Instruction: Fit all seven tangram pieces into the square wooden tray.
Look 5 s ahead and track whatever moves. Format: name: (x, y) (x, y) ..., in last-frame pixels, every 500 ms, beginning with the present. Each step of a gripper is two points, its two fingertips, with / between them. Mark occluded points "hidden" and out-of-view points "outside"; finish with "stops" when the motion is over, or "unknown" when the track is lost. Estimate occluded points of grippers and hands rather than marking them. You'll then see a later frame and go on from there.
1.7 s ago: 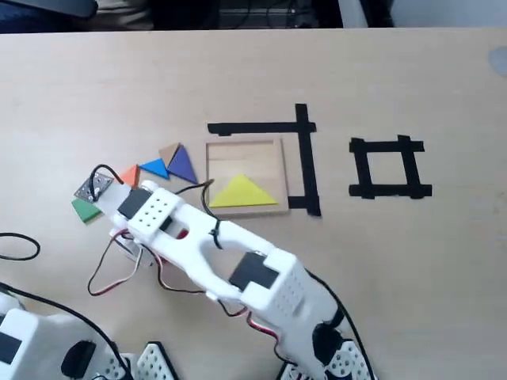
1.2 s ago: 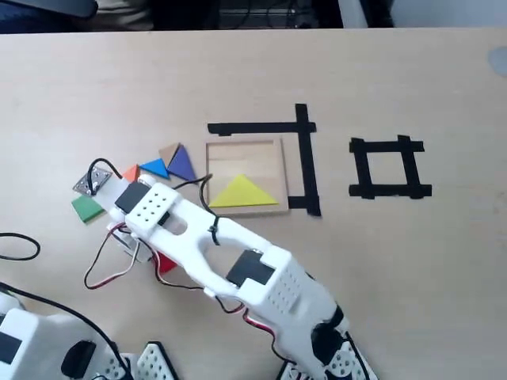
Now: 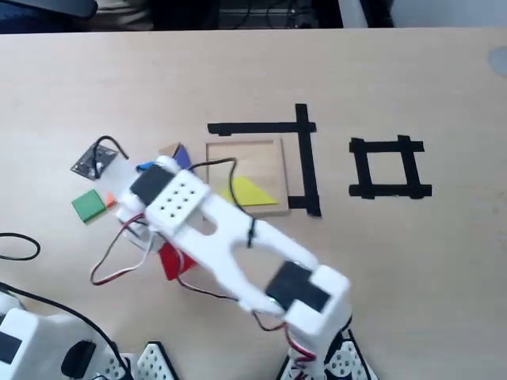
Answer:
large red triangle: (176, 255) (174, 237) (173, 226) (173, 226) hidden hidden hidden (150, 218) (143, 208) (133, 190) (133, 190)
orange parallelogram: (122, 186) (122, 186) (122, 186) (122, 186) (122, 186) (121, 185) hidden hidden hidden (109, 178) (109, 178)
left gripper: (11, 306)/(17, 299) (11, 306)/(17, 299) (11, 306)/(17, 299) (11, 306)/(17, 299) (11, 306)/(17, 299) (11, 306)/(17, 299) (11, 306)/(17, 299) (11, 306)/(17, 299) (11, 306)/(17, 299) (11, 306)/(17, 299) (12, 295)/(20, 289)
right gripper: (165, 247)/(179, 233) (195, 219)/(209, 207) (196, 215)/(211, 201) (163, 234)/(186, 214) (152, 235)/(183, 213) (146, 234)/(179, 213) (142, 232)/(176, 211) (137, 231)/(174, 208) (135, 222)/(171, 200) (142, 190)/(173, 172) (146, 204)/(177, 184)

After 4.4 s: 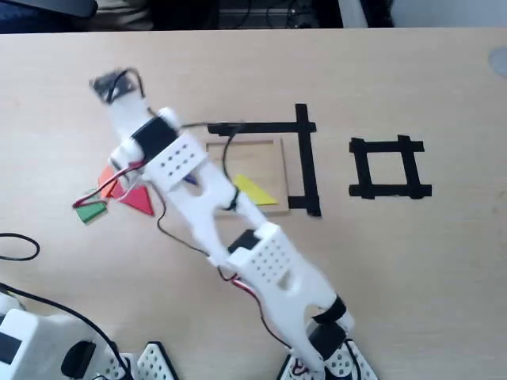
large red triangle: (133, 190) (133, 190) (133, 190) (133, 190) (133, 190) (133, 190) (134, 194) (136, 201) (138, 210) stops
left gripper: (11, 306)/(17, 299) (11, 306)/(17, 299) (17, 255)/(29, 250) (70, 184)/(88, 187) (105, 143)/(128, 152) (112, 146)/(135, 157) (118, 151)/(139, 161) (123, 162)/(143, 168) (124, 164)/(143, 167) (123, 168)/(141, 170) (121, 172)/(138, 175)
right gripper: (141, 187)/(173, 169) (145, 203)/(176, 183) (150, 207)/(181, 188) (250, 197)/(272, 187) (304, 197)/(319, 194) (283, 212)/(296, 208) (256, 227)/(268, 220) (236, 243)/(245, 235) (227, 250)/(235, 241) (217, 259)/(224, 249) (207, 269)/(212, 258)

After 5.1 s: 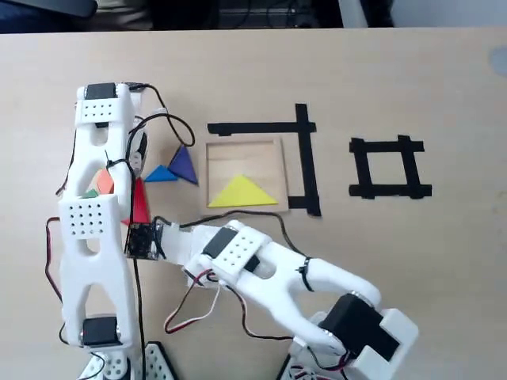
left gripper: (120, 173)/(138, 176) (120, 171)/(137, 175) (121, 172)/(138, 176) (122, 173)/(139, 177) (123, 174)/(141, 179) (122, 174)/(141, 179) (101, 169)/(119, 173) (79, 158)/(99, 157) (44, 226)/(61, 225) (71, 249)/(82, 250) (93, 239)/(105, 237)
right gripper: (204, 271)/(209, 260) (202, 268)/(207, 258) (198, 242)/(203, 235) (194, 210)/(199, 206) (177, 206)/(182, 201) (189, 188)/(192, 182) (177, 188)/(181, 182) (181, 187)/(185, 180) (181, 188)/(185, 181) (158, 207)/(163, 199) (154, 207)/(158, 198)

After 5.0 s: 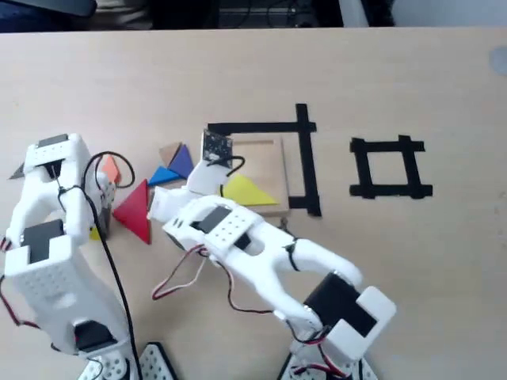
large red triangle: (137, 211) (139, 209) (143, 206) (143, 205) (140, 209) (132, 222) (136, 226) stops
left gripper: (93, 239)/(105, 237) (101, 223)/(113, 218) (110, 207)/(120, 202) (109, 206)/(118, 200) (110, 205)/(119, 198) (111, 204)/(120, 197) (105, 188)/(115, 183) (86, 207)/(97, 206) (81, 223)/(93, 222) (113, 237)/(141, 234) (109, 244)/(170, 222)
right gripper: (154, 207)/(158, 198) (159, 199)/(164, 192) (163, 204)/(169, 196) (157, 201)/(163, 192) (152, 205)/(158, 196) (143, 215)/(148, 205) (151, 212)/(155, 203) (244, 210)/(252, 203) (273, 217)/(281, 211) (281, 218)/(289, 212) (282, 218)/(290, 213)

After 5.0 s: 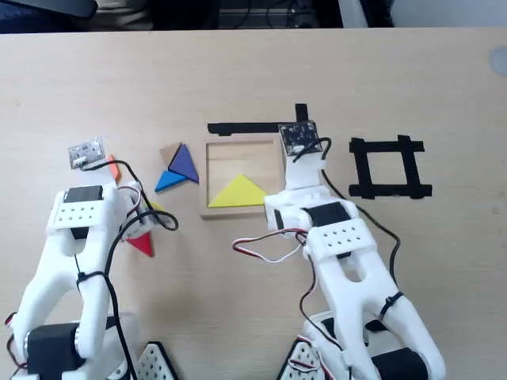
large red triangle: (136, 226) (136, 226) (136, 225) (135, 223) (135, 222) (136, 209) (136, 209) (135, 208) (134, 206) (133, 204) (128, 195)
small blue triangle: (169, 181) (169, 181) (169, 181) (169, 181) (169, 181) (186, 206) stops
left gripper: (109, 244)/(170, 222) (98, 241)/(147, 219) (102, 235)/(148, 220) (105, 230)/(149, 220) (109, 226)/(150, 220) (120, 212)/(134, 212) (115, 208)/(133, 207) (110, 211)/(146, 209) (107, 211)/(153, 208) (105, 207)/(152, 203) (100, 199)/(146, 194)

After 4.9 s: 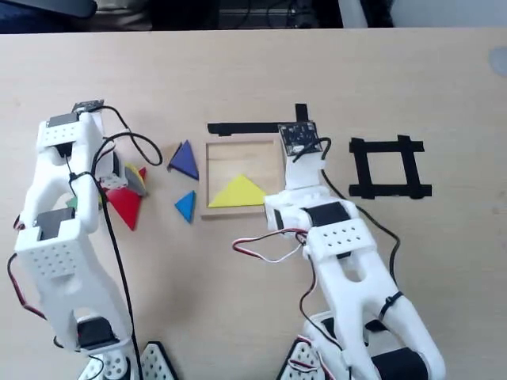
large red triangle: (128, 196) (127, 191) (127, 188) (128, 187) (136, 194) (141, 201) stops
left gripper: (101, 200)/(147, 196) (99, 195)/(144, 190) (101, 189)/(133, 187) (101, 186)/(129, 185) (103, 192)/(139, 195) (103, 193)/(142, 200) (102, 188)/(136, 199) (104, 184)/(133, 199) (115, 185)/(142, 201) (120, 187)/(146, 207) (119, 189)/(144, 215)

